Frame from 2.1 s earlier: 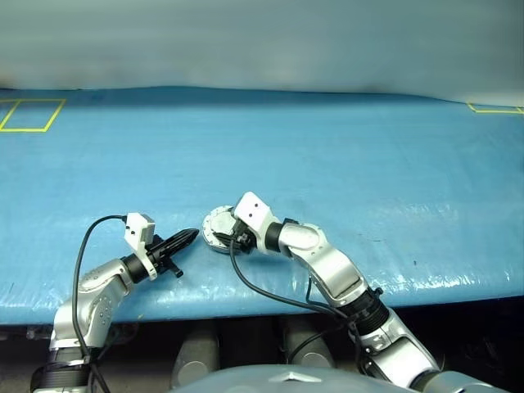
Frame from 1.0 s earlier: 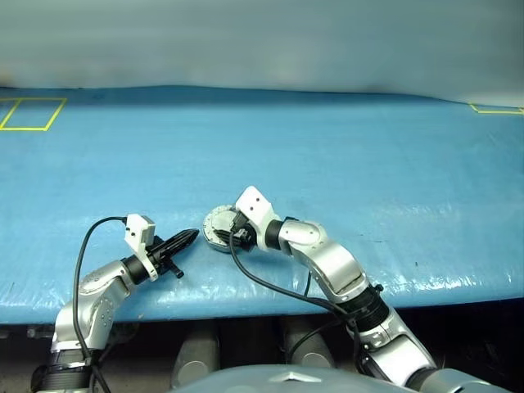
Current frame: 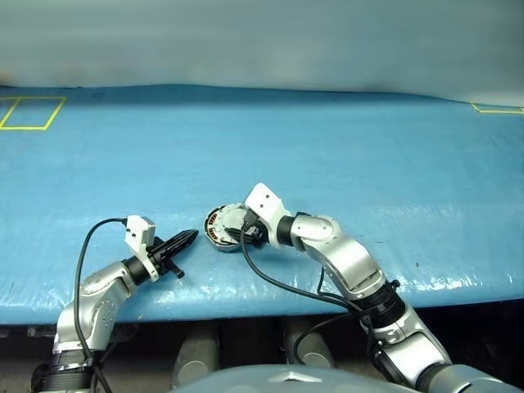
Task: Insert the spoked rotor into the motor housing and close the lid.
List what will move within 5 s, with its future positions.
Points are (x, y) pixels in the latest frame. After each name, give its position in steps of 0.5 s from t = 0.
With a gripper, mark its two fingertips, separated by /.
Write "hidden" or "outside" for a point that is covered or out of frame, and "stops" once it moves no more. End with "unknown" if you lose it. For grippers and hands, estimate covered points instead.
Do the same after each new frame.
round silver lid: (234, 223) (224, 218) (221, 217) (219, 216) (218, 216) (218, 215) (221, 215) (222, 216) (221, 216) (222, 215) (225, 211)
round silver motor housing: (224, 228) (223, 223) (221, 220) (219, 220) (218, 220) (218, 219) (221, 220) (223, 220) (222, 220) (222, 219) (225, 215)
left gripper: (196, 230)/(198, 232) (196, 232)/(198, 233) (194, 233)/(197, 235) (193, 230)/(196, 231) (192, 226)/(194, 228) (193, 217)/(195, 218) (206, 216)/(209, 218) (205, 218)/(208, 220) (204, 218)/(207, 220) (203, 216)/(206, 218) (199, 214)/(202, 215)
right gripper: (224, 229)/(240, 211) (213, 218)/(230, 205) (210, 217)/(228, 204) (207, 219)/(225, 204) (206, 221)/(224, 204) (206, 222)/(223, 205) (209, 221)/(226, 205) (212, 219)/(230, 202) (222, 209)/(242, 194) (230, 217)/(233, 223) (235, 212)/(238, 219)

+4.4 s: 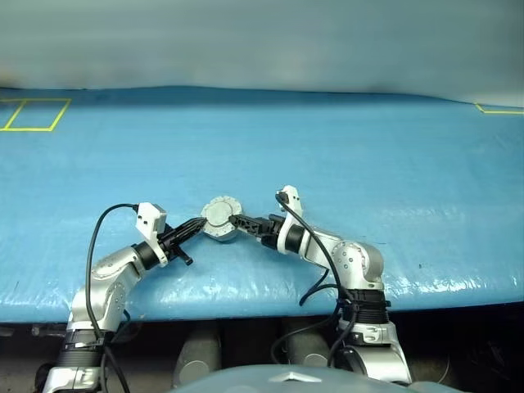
round silver lid: (222, 216) (224, 212) (227, 208) (225, 189) (216, 178) (203, 189) (200, 192) (201, 195) (164, 198) (125, 189) (115, 196)
round silver motor housing: (222, 219) (225, 216) (227, 212) (226, 193) (217, 181) (203, 192) (201, 195) (201, 196) (165, 200) (127, 193) (118, 201)
left gripper: (204, 217)/(207, 219) (200, 215)/(203, 216) (196, 212)/(199, 213) (199, 203)/(199, 207) (204, 193)/(204, 201) (207, 179)/(205, 198) (208, 177)/(206, 197) (208, 179)/(206, 199) (168, 183)/(170, 202) (123, 176)/(129, 198) (108, 189)/(124, 210)
right gripper: (228, 218)/(232, 224) (234, 213)/(237, 220) (239, 208)/(242, 215) (241, 190)/(243, 198) (234, 179)/(237, 187) (222, 188)/(226, 196) (219, 191)/(224, 198) (219, 188)/(227, 197) (226, 178)/(231, 188) (224, 183)/(229, 191) (226, 187)/(234, 192)

